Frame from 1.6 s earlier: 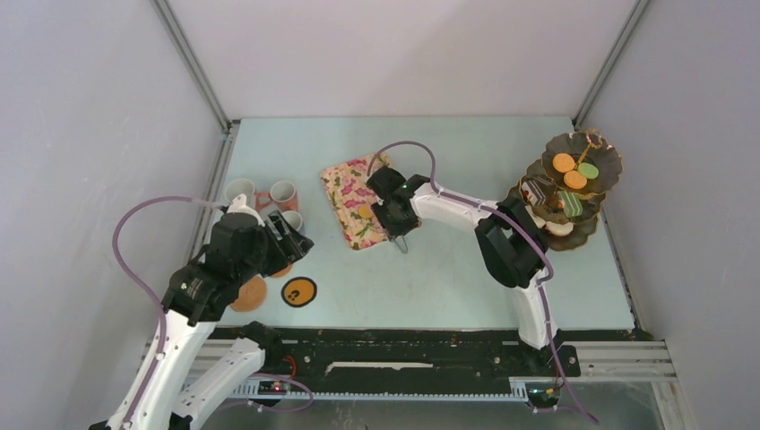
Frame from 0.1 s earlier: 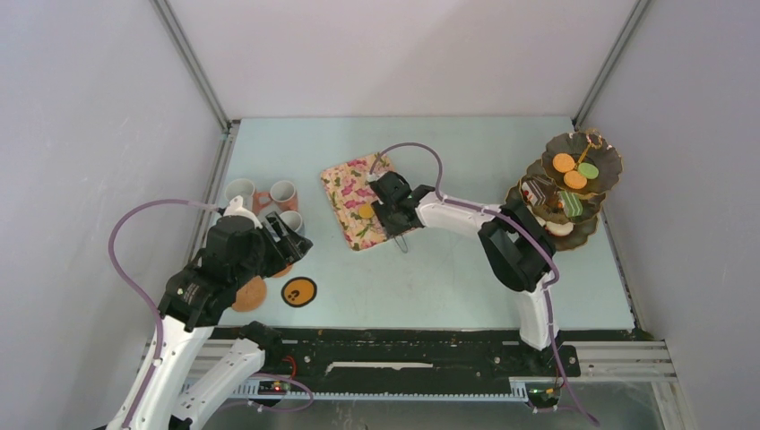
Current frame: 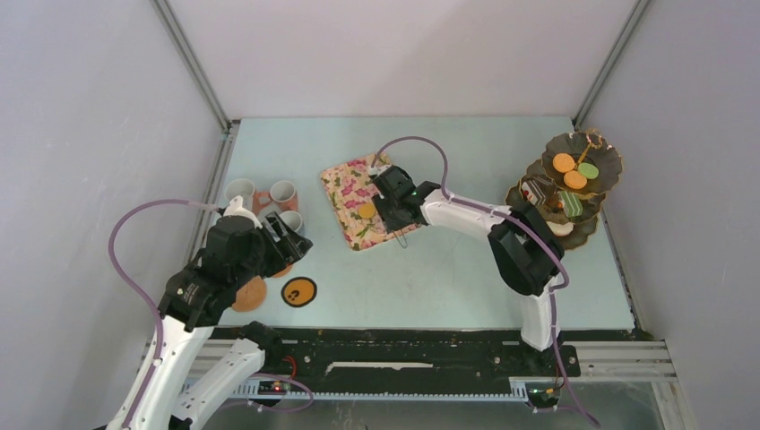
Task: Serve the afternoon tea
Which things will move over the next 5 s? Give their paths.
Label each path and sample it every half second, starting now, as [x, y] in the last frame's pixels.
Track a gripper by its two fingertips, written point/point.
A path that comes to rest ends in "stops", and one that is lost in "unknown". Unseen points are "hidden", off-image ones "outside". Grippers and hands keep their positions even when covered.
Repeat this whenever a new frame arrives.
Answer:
round orange biscuit: [366, 211] hidden hidden hidden hidden hidden hidden hidden [427, 151] [536, 139] hidden
pink-tipped metal tongs: [389, 222] [388, 224] [387, 227] [384, 228] [381, 228] [380, 228] [385, 224] [403, 204] [429, 176] [526, 167] [549, 184]
robot's left gripper: [288, 254]/[309, 242] [288, 254]/[309, 242] [288, 254]/[309, 242] [288, 254]/[309, 241] [288, 254]/[309, 241] [288, 254]/[309, 241] [288, 254]/[309, 241] [289, 251]/[310, 238] [295, 243]/[315, 230] [300, 240]/[321, 228] [299, 231]/[321, 222]
robot's right gripper: [388, 227]/[398, 223] [384, 232]/[393, 226] [384, 236]/[394, 229] [380, 240]/[393, 231] [375, 237]/[388, 226] [377, 234]/[387, 226] [379, 233]/[390, 226] [384, 217]/[396, 213] [423, 180]/[434, 181] [517, 168]/[528, 175] [551, 190]/[565, 199]

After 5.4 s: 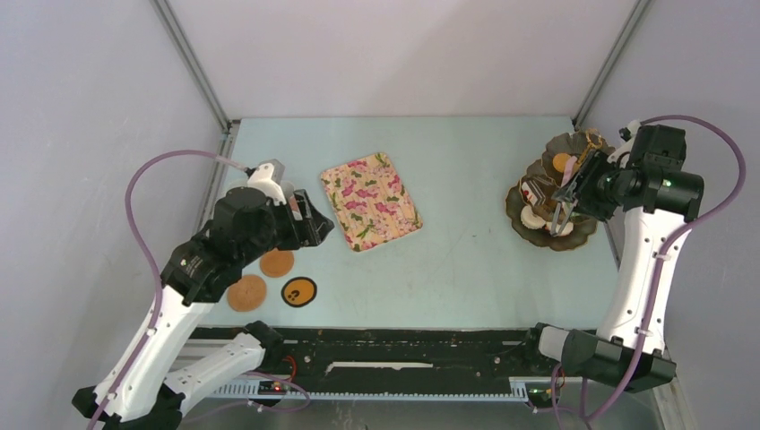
pink-tipped metal tongs: [565, 196] [554, 188] [552, 180] [552, 181] [551, 183] [551, 183] [544, 189] [479, 231] [458, 222] stops
robot's left gripper: [305, 225]/[331, 223] [303, 224]/[332, 224] [301, 225]/[331, 225] [301, 225]/[332, 226] [300, 225]/[331, 226] [300, 225]/[331, 226] [299, 225]/[331, 226] [298, 225]/[331, 226] [298, 223]/[330, 224] [284, 223]/[317, 220] [282, 225]/[314, 220]
robot's right gripper: [557, 197]/[571, 206] [542, 187]/[556, 196] [546, 178]/[561, 186] [548, 183]/[562, 191] [548, 185]/[562, 193] [546, 185]/[563, 194] [546, 184]/[565, 194] [516, 195]/[535, 203] [458, 223]/[484, 231] [454, 228]/[471, 243] [457, 229]/[472, 241]

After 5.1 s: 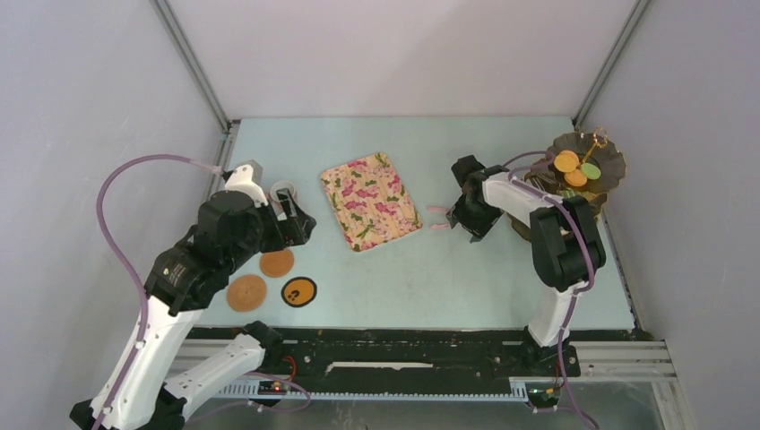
pink-tipped metal tongs: [458, 219] [458, 219] [450, 210] hidden hidden hidden [406, 188] stops
black-rimmed orange coaster: [299, 291] [299, 291] [299, 291] [299, 291] [299, 291] [299, 291] [299, 291] [299, 291] [299, 291] [299, 291] [318, 288]
robot's left gripper: [282, 226]/[313, 220] [284, 226]/[315, 220] [279, 225]/[311, 219] [280, 224]/[313, 219] [277, 226]/[310, 221] [269, 236]/[302, 227] [216, 254]/[248, 240] [202, 259]/[235, 248] [212, 258]/[244, 248] stops
robot's right gripper: [456, 227]/[472, 240] [452, 216]/[467, 227] [457, 216]/[457, 216] [446, 170]/[446, 170] [398, 187]/[399, 187] [389, 192]/[405, 191] [306, 268]/[329, 249] [280, 302]/[298, 273] [289, 308]/[304, 278] [290, 307]/[303, 278] [291, 296]/[306, 271]

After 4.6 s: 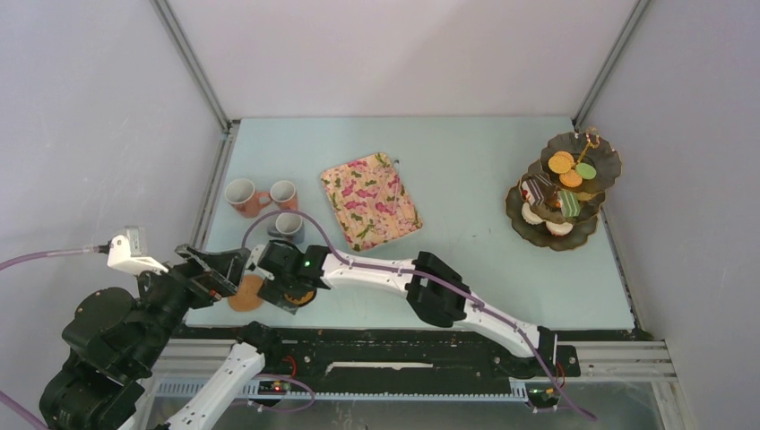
black-rimmed orange coaster: [299, 291] [325, 287] [379, 285] [451, 286] [455, 285] [475, 268] [488, 257] stops
robot's left gripper: [215, 257]/[246, 246] [217, 255]/[248, 245] [233, 248]/[264, 240] [247, 242]/[276, 235] [257, 243]/[283, 235] [257, 242]/[284, 233] [248, 243]/[278, 234] [234, 250]/[266, 242] [232, 256]/[264, 249] [248, 242]/[281, 225] [270, 237]/[285, 215]
robot's right gripper: [290, 304]/[304, 275] [294, 292]/[309, 270] [364, 282]/[387, 267] [424, 283]/[452, 272] [444, 294]/[467, 288] [474, 263]/[495, 263] [346, 233]/[380, 232] [296, 224]/[322, 233] [295, 224]/[318, 234] [330, 201]/[361, 209] [409, 219]/[443, 219]

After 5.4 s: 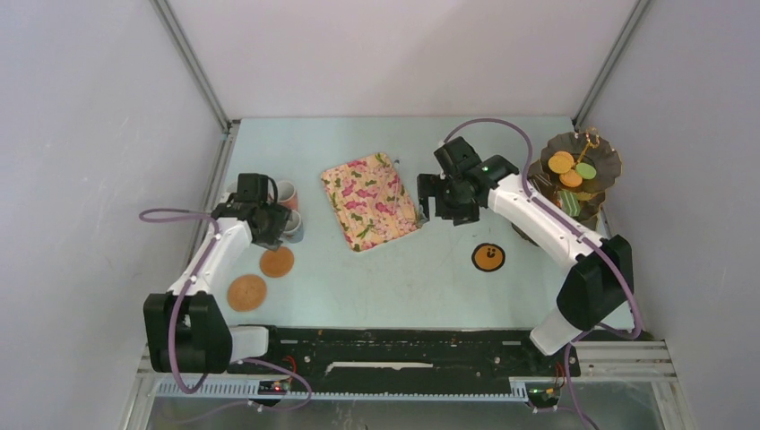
blue-grey mug: [289, 226] [291, 225] [338, 231] [353, 243] [360, 248] [361, 249] [380, 248] [457, 243] [491, 242] stops
robot's left gripper: [280, 240]/[288, 221] [286, 234]/[286, 234] [332, 239]/[332, 239] [343, 250]/[343, 250] [350, 254]/[350, 254] [353, 252]/[353, 252] [346, 255]/[361, 238] [326, 247]/[348, 226] [324, 240]/[348, 222] [304, 241]/[330, 223] [250, 268]/[277, 245]
robot's right gripper: [420, 223]/[453, 223] [421, 221]/[453, 220] [362, 220]/[390, 214] [357, 232]/[380, 228] [365, 243]/[377, 240] [373, 238]/[374, 238] [385, 248]/[386, 248] [482, 237]/[483, 237] [509, 250]/[510, 251] [507, 249]/[508, 250] [497, 240]/[519, 247]

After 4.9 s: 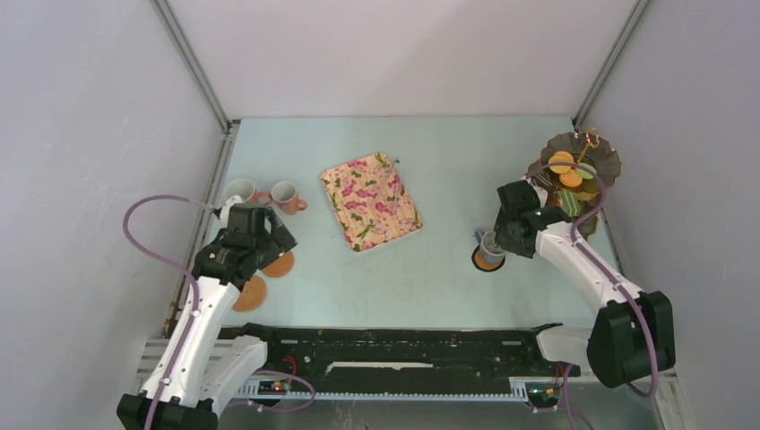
small cork coaster: [277, 261] [277, 261] [277, 261] [305, 252] [311, 249] [330, 255] [354, 262] [375, 268] [376, 268] [384, 268] [436, 266]
robot's left gripper: [259, 261]/[288, 240] [243, 271]/[255, 251] [257, 270]/[266, 253] [298, 265]/[309, 252] [289, 265]/[309, 244] [290, 246]/[305, 234] [333, 259]/[344, 253] [341, 275]/[359, 266] [311, 268]/[333, 260] [306, 270]/[329, 264] [312, 267]/[335, 261]
robot's right gripper: [498, 245]/[517, 251] [493, 222]/[516, 226] [486, 228]/[509, 230] [473, 233]/[496, 232] [449, 240]/[473, 237] [453, 240]/[478, 238] [446, 243]/[470, 240] [401, 267]/[423, 260] [382, 267]/[397, 264] [400, 266]/[408, 264] [448, 275]/[457, 275]

